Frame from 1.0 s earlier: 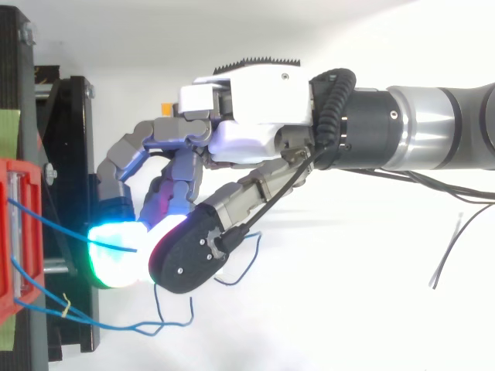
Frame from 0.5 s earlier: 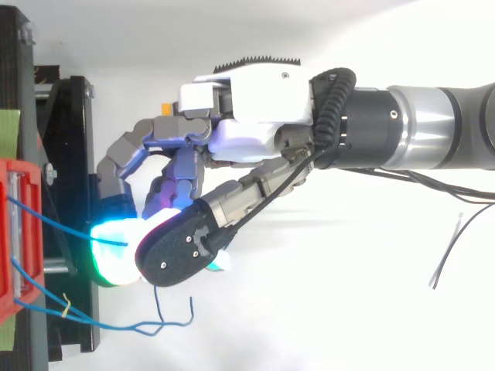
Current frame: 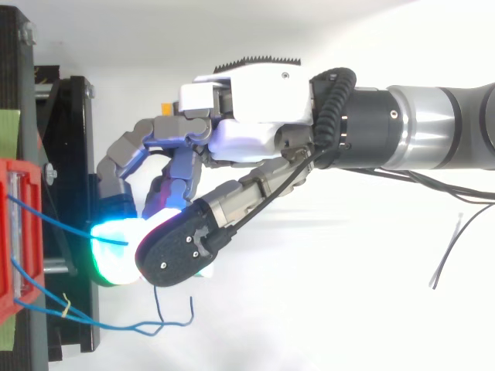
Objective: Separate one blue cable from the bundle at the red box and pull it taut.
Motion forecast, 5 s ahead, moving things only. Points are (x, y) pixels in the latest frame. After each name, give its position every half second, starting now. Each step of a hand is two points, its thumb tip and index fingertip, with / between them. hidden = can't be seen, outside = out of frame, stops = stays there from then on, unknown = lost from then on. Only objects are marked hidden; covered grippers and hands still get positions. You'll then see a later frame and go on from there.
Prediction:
blue cable: (130, 243) (133, 245) (136, 247) (137, 249) (134, 250) (132, 249) (130, 244) (130, 244) (132, 247) (148, 249) (160, 236)
robot hand: (145, 271)/(124, 272) (154, 278)/(127, 273) (159, 286)/(131, 276) (157, 292)/(133, 279) (148, 289)/(130, 280) (141, 280)/(127, 279) (135, 264)/(122, 274) (128, 268)/(122, 273) (130, 277)/(124, 274) (169, 279)/(162, 270) (195, 263)/(186, 254)

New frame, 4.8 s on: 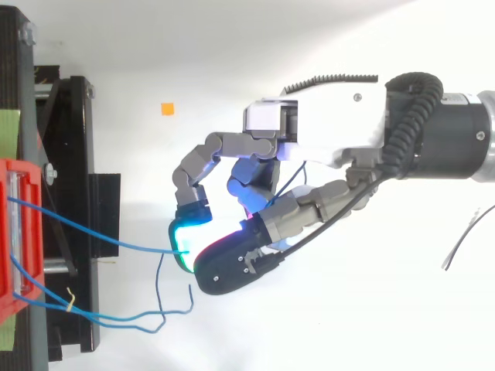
blue cable: (160, 248) (159, 218) (157, 214) stops
robot hand: (200, 278)/(191, 265) (188, 241)/(178, 237) (181, 237)/(171, 231) stops

